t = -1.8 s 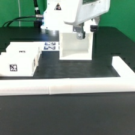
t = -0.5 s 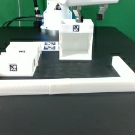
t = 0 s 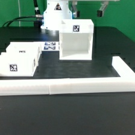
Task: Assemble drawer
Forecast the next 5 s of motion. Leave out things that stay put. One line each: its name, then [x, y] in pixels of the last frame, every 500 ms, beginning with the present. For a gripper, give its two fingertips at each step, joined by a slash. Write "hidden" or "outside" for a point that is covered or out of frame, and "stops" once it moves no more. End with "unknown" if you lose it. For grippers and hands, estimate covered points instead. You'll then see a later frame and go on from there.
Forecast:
white drawer housing: [76, 39] [76, 39] [76, 39] [76, 39] [76, 39] [76, 40] [77, 43] [79, 46] [81, 50] [84, 55] [84, 54]
gripper: [79, 16]/[98, 16] [78, 15]/[98, 15] [77, 16]/[97, 16] [78, 22]/[97, 22] [83, 25]/[98, 25] [89, 25]/[92, 25] [90, 25]/[91, 25] [92, 27]/[93, 27] [97, 33]/[99, 33] [103, 37]/[104, 37] [104, 36]/[106, 36]

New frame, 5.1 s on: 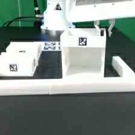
white drawer housing: [84, 54] [85, 53] [90, 51] [96, 50] [102, 51] [106, 54] [108, 56] stops
gripper: [105, 36]/[106, 36] [106, 37]/[107, 37] [109, 36]/[110, 36] [112, 39]/[113, 39] [114, 38]/[115, 38] [118, 43]/[119, 44] [124, 48]/[125, 48] [121, 46]/[130, 50] [116, 41]/[131, 44] [111, 29]/[130, 30] [95, 24]/[119, 23]

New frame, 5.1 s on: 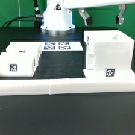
white drawer with knob: [17, 64] [17, 64] [17, 64] [17, 64] [17, 64] [17, 64] [17, 64] [18, 64] [18, 64] [26, 59] [31, 62]
gripper: [92, 24]/[117, 23] [78, 26]/[105, 22] [45, 34]/[70, 31] [44, 35]/[69, 32] [25, 47]/[48, 45] [24, 62]/[46, 61] [24, 66]/[45, 65] [34, 65]/[35, 65] [34, 65]/[35, 65] [43, 59]/[45, 59] [46, 59]/[47, 59]

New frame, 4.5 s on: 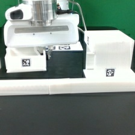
white drawer with knob: [26, 59] [31, 62] [36, 64] [42, 66] [48, 67] [54, 67] [55, 68] [56, 69] [63, 68] [66, 69] [68, 70]
gripper: [43, 59]/[45, 59] [46, 59]/[47, 59] [48, 62]/[49, 62] [47, 63]/[48, 63] [49, 63]/[50, 62] [51, 64]/[52, 63] [53, 65]/[53, 64] [52, 65]/[52, 65] [59, 65]/[59, 64] [59, 65]/[59, 65] [66, 67]/[66, 66]

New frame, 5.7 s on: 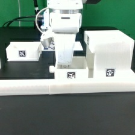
white drawer with knob: [71, 70] [75, 70] [76, 70] [76, 70] [76, 70] [74, 70] [77, 70] [81, 70] stops
gripper: [65, 67]/[65, 67] [67, 67]/[67, 67] [69, 68]/[69, 67] [68, 67]/[68, 67] [68, 68]/[68, 67] [67, 67]/[67, 67] [67, 67]/[67, 67] [71, 67]/[71, 67] [71, 68]/[71, 67] [71, 68]/[71, 67] [72, 67]/[71, 59]

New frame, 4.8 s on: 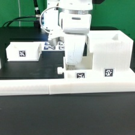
white drawer with knob: [80, 71] [80, 71] [80, 71] [80, 71] [80, 71] [82, 71] [83, 70] [83, 70] [83, 70] [83, 70] [84, 70]
gripper: [71, 69]/[71, 64] [69, 59]/[69, 50] [54, 56]/[54, 47] [45, 61]/[45, 51] [47, 70]/[47, 59] [58, 71]/[58, 59] [58, 71]/[60, 59] [58, 71]/[58, 59] [64, 72]/[65, 59] [63, 72]/[64, 59] [65, 71]/[66, 58]

